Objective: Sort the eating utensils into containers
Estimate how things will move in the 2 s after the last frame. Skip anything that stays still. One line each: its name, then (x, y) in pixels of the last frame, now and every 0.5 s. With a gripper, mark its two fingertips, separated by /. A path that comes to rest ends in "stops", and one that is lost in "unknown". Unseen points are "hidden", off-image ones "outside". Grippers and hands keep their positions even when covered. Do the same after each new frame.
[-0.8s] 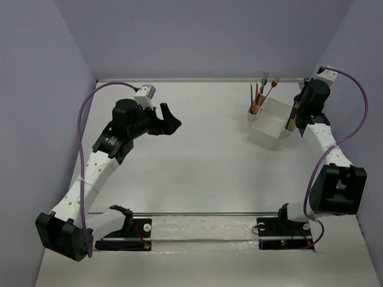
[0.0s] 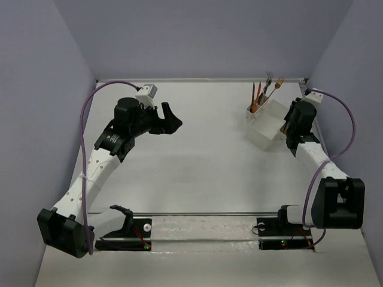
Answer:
robot's left gripper: (164, 120)/(182, 122) (164, 120)/(181, 122) (164, 118)/(182, 120) (163, 111)/(180, 113) (145, 81)/(164, 85)
robot's right gripper: (295, 108)/(298, 110) (295, 107)/(300, 109) (299, 103)/(299, 103) (273, 93)/(288, 97) (284, 71)/(303, 68)

